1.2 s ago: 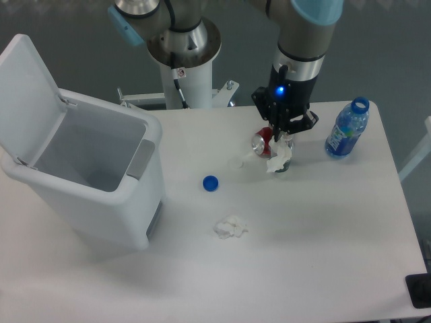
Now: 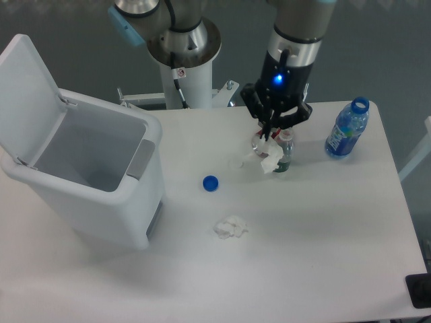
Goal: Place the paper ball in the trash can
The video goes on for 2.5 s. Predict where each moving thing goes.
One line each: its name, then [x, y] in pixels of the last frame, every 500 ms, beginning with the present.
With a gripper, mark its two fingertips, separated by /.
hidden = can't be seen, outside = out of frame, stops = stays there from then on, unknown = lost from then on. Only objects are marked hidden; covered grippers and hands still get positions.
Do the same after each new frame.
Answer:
crumpled white paper ball: [271, 155] [242, 131] [188, 126] [134, 126] [97, 134] [84, 153]
black robot gripper: [263, 138]/[267, 140] [231, 114]/[236, 116] [177, 108]/[182, 110] [124, 106]/[130, 108] [87, 113]/[95, 118] [64, 123]/[84, 135]

